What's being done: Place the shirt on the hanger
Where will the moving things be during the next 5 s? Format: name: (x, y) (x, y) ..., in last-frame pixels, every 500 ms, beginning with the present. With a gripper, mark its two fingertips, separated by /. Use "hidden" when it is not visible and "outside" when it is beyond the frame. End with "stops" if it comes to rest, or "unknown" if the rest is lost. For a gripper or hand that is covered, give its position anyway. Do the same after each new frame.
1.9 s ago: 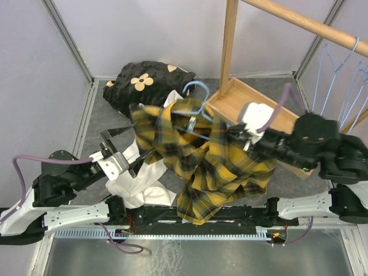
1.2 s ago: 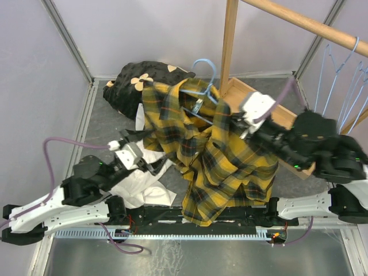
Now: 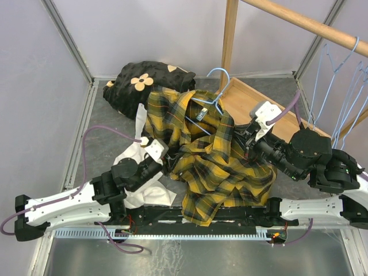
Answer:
yellow plaid shirt: (210, 155) (209, 161) (205, 161) (205, 162) (203, 163) (205, 168) (206, 170) (203, 170) stops
light blue wire hanger: (209, 109) (209, 115) (214, 117) (214, 118) (213, 121) (205, 128) (199, 147) (198, 160) (197, 172) (194, 172) (189, 166)
robot's left gripper: (178, 146)/(184, 151) (165, 117)/(184, 128) (158, 91)/(179, 97) (171, 90)/(193, 97) (173, 90)/(194, 99) (161, 98)/(182, 112) (157, 127)/(173, 150) (162, 136)/(172, 164) (159, 149)/(164, 179) (178, 165)/(178, 180) (175, 171)/(175, 171)
robot's right gripper: (226, 128)/(226, 128) (226, 133)/(226, 133) (229, 136)/(229, 136) (231, 137)/(231, 137) (227, 138)/(227, 138) (222, 144)/(222, 144) (220, 162)/(220, 162) (215, 179)/(215, 179) (221, 183)/(221, 183) (217, 188)/(217, 188) (216, 178)/(217, 172)

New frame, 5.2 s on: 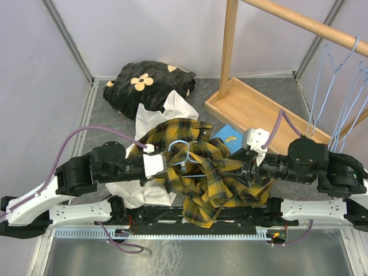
yellow plaid shirt: (202, 171) (204, 170) (204, 170) (204, 170) (203, 170) (204, 159) (208, 118) (215, 105) (219, 99) (208, 118) (207, 119)
light blue wire hanger: (187, 164) (184, 155) (185, 147) (185, 145) (185, 143) (192, 120) (211, 54) (239, 38) (252, 31) (206, 55) (205, 56)
robot's left gripper: (172, 169)/(172, 169) (168, 163)/(168, 163) (171, 157)/(171, 157) (171, 156)/(171, 156) (170, 154)/(173, 159) (141, 132)/(157, 149) (122, 125)/(139, 139) (127, 115)/(146, 130) (127, 115)/(144, 129) (174, 130)/(191, 148) (192, 130)/(209, 145)
robot's right gripper: (221, 174)/(225, 158) (228, 153)/(243, 136) (187, 142)/(202, 128) (176, 136)/(187, 127) (178, 131)/(178, 131) (186, 108)/(186, 108) (204, 29)/(204, 29) outside outside (202, 25)/(202, 25) (200, 28)/(200, 28)

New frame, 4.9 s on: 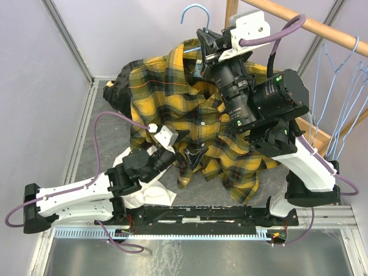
yellow plaid shirt: (207, 118) (206, 121) (206, 125) (210, 130) (224, 136) (235, 157) (240, 165) (238, 167) (229, 170) (219, 172) (218, 173)
light blue wire hanger: (205, 56) (203, 59) (204, 63) (210, 67) (237, 78) (239, 115) (224, 140) (224, 142) (215, 148) (204, 162) (207, 170)
robot's left gripper: (190, 131)/(207, 147) (200, 134)/(212, 140) (200, 146)/(200, 146) (185, 157)/(185, 157) (170, 153)/(183, 165) (147, 121)/(163, 144) (183, 133)/(190, 162) (192, 145)/(195, 158) (182, 154)/(182, 154) (172, 170)/(172, 170) (175, 178)/(175, 178)
robot's right gripper: (201, 27)/(201, 27) (197, 31)/(197, 31) (198, 35)/(198, 35) (206, 42)/(206, 42) (239, 48)/(239, 48) (231, 99)/(231, 99) (214, 124)/(214, 124) (213, 129)/(213, 129) (226, 145)/(234, 128) (245, 177)/(252, 151) (239, 190)/(241, 168)

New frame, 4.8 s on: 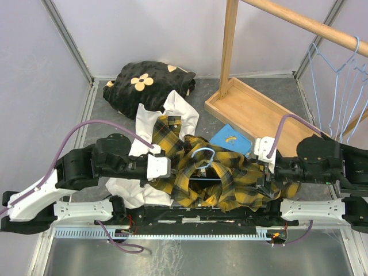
yellow plaid shirt: (219, 172) (216, 174) (220, 162) (225, 148) (238, 135) (255, 126) (259, 125) (256, 128) (254, 128) (254, 126) (253, 124)
light blue wire hanger: (207, 169) (207, 172) (222, 142) (239, 107) (262, 79) (291, 60) (295, 51) (283, 49) (278, 45) (278, 47) (276, 51)
robot's left gripper: (175, 175)/(175, 175) (174, 178)/(174, 178) (159, 144)/(168, 166) (155, 149)/(170, 165) (175, 167)/(188, 180) (164, 156)/(181, 169) (159, 152)/(178, 164) (159, 151)/(177, 163) (160, 152)/(178, 165) (158, 153)/(176, 165) (156, 153)/(175, 166)
robot's right gripper: (242, 188)/(245, 163) (240, 190)/(240, 183) (242, 184)/(242, 184) (256, 149)/(256, 149) (263, 124)/(263, 124) (285, 110)/(285, 110) (292, 106)/(292, 106) (275, 101)/(275, 101) (269, 85)/(269, 85) (273, 85)/(273, 85) (260, 86)/(276, 89)

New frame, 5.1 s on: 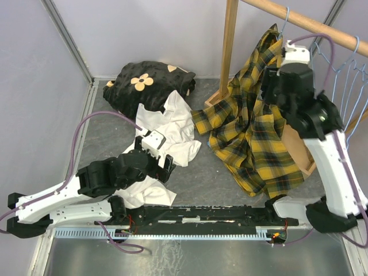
yellow plaid shirt: (253, 124) (253, 124) (253, 124) (253, 124) (253, 124) (248, 120) (249, 117) (249, 114) (247, 114) stops
robot's left gripper: (156, 152)/(174, 164) (171, 150)/(190, 161) (219, 167)/(236, 180) (237, 178)/(255, 188) (237, 179)/(249, 185) (215, 169)/(215, 169) (215, 140)/(215, 140) (229, 108)/(229, 108) (211, 112)/(225, 115) (185, 125)/(202, 130) (219, 169)/(233, 180)
robot's right gripper: (262, 87)/(280, 88) (267, 128)/(288, 125) (275, 154)/(296, 149) (281, 162)/(303, 157) (280, 163)/(302, 159) (278, 163)/(300, 159) (277, 163)/(299, 159) (267, 169)/(288, 163) (257, 167)/(278, 160) (255, 161)/(277, 157) (258, 162)/(281, 159)

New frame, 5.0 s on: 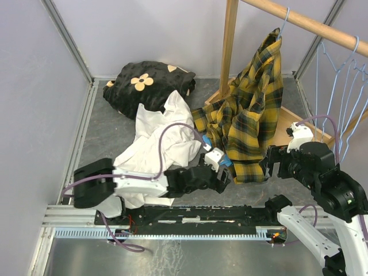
yellow plaid shirt: (245, 114) (245, 114) (245, 114) (249, 104) (253, 103) (251, 106) (249, 108) (246, 111) (244, 112) (244, 111) (248, 107)
robot's left gripper: (215, 168)/(230, 179) (235, 169)/(249, 179) (237, 173)/(237, 173) (223, 112)/(223, 112) (214, 111)/(224, 117) (186, 93)/(204, 101) (141, 120)/(161, 124) (113, 136)/(134, 138) (112, 142)/(132, 144) (120, 145)/(139, 147) (121, 144)/(139, 146)
robot's right gripper: (258, 162)/(281, 159) (257, 165)/(279, 162) (258, 164)/(280, 161) (257, 163)/(280, 160) (254, 166)/(276, 162) (246, 162)/(266, 154) (222, 164)/(237, 149) (184, 168)/(191, 148) (184, 152)/(190, 136) (191, 151)/(193, 148) (217, 119)/(217, 119)

